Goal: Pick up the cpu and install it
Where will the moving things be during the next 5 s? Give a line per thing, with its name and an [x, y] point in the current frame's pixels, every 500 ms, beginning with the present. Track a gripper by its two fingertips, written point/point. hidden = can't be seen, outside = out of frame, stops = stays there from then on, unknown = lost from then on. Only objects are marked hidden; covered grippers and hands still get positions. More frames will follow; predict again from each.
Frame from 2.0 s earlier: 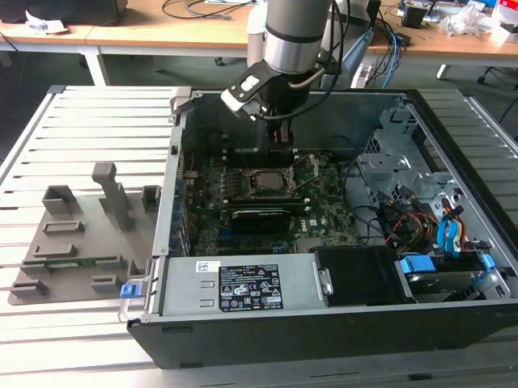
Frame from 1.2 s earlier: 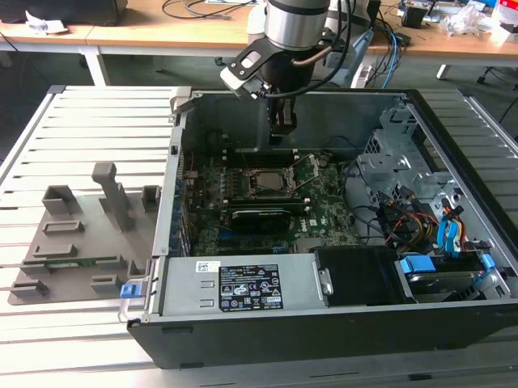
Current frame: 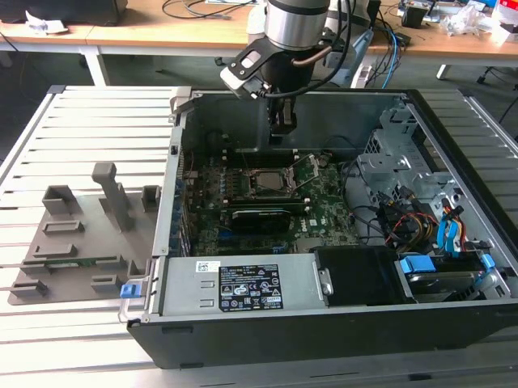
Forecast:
gripper: [273, 149]/[273, 148] [277, 148]/[277, 148] [288, 148]/[288, 148] [305, 148]/[305, 148] [318, 148]/[318, 148] [328, 148]/[328, 148] [341, 148]/[341, 148] [339, 153]/[339, 153] [335, 157]/[335, 157] [333, 163]/[333, 162] [332, 167]/[331, 167]

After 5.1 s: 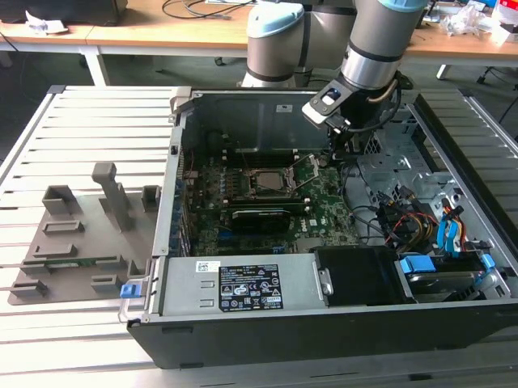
metal CPU socket cover plate: [304, 172] [303, 172] [301, 171] [299, 171] [297, 170] [293, 170] [291, 170] [285, 170] [279, 173] [272, 179] [272, 180]
gripper: [332, 167]/[331, 167] [330, 168]/[329, 168] [320, 168]/[320, 168] [315, 168]/[315, 168] [308, 169]/[308, 168] [304, 169]/[304, 169] [301, 169]/[300, 169] [296, 170]/[296, 169] [291, 170]/[291, 170] [287, 171]/[287, 170] [280, 172]/[280, 172]

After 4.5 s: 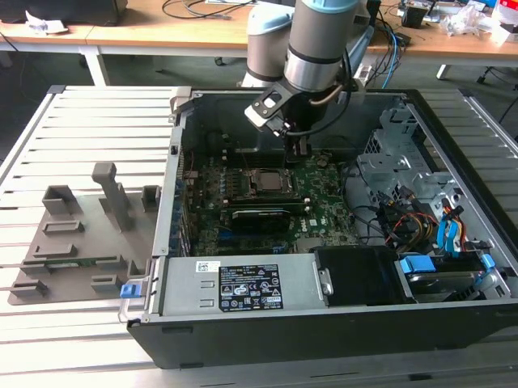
gripper: [287, 171]/[287, 170] [280, 172]/[280, 172] [275, 173]/[275, 173] [270, 176]/[270, 176] [266, 177]/[266, 177] [263, 178]/[263, 178] [260, 183]/[260, 183] [266, 183]/[266, 182] [268, 180]/[267, 180] [268, 177]/[268, 176] [268, 174]/[268, 174]

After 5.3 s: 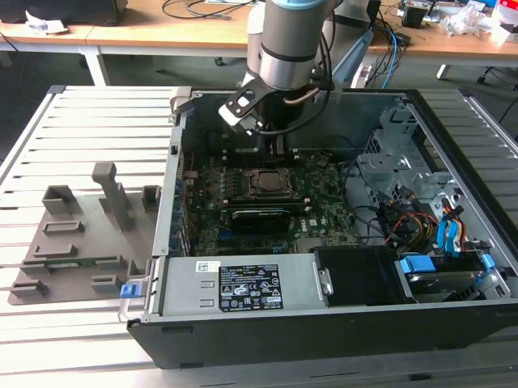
gripper: [269, 171]/[269, 171] [269, 165]/[269, 165] [270, 161]/[270, 160] stops

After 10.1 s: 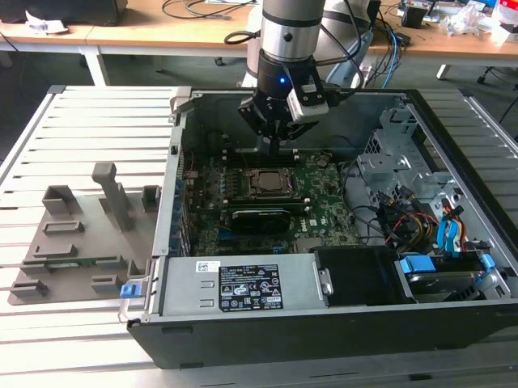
gripper: [273, 159]/[273, 159] [274, 159]/[273, 159] [274, 159]/[273, 159] [274, 158]/[273, 158] [273, 156]/[273, 156] [274, 156]/[273, 156] [274, 156]/[273, 156] [274, 156]/[273, 156] [270, 156]/[270, 157] [261, 157]/[261, 157] [256, 157]/[256, 157]

